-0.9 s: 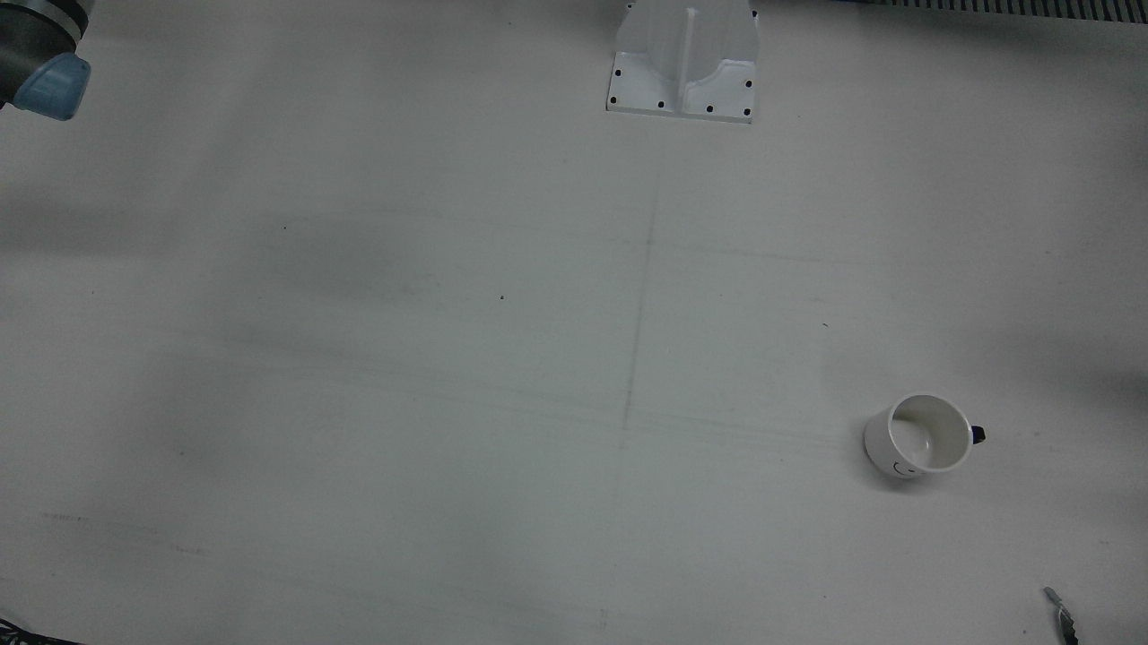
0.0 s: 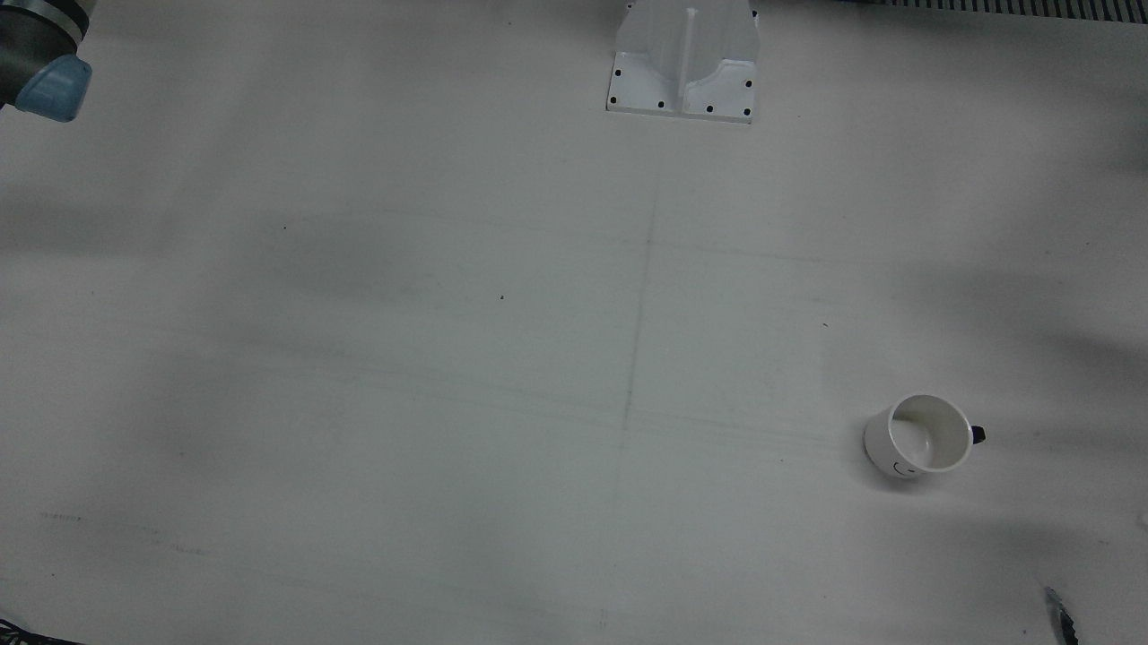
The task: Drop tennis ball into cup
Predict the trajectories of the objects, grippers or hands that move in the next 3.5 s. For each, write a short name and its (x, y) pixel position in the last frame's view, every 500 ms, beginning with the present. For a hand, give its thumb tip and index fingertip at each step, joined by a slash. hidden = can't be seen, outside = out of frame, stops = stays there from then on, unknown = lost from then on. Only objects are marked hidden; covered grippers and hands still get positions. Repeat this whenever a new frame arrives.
yellow tennis ball: hidden (1031, 408) (1026, 406) (1007, 407) (968, 420) (928, 434) (918, 439) (918, 441)
robot hand: outside (979, 385)/(945, 471) (975, 383)/(939, 468) (971, 382)/(943, 479) (982, 391)/(996, 539) (993, 401)/(1050, 600) outside outside

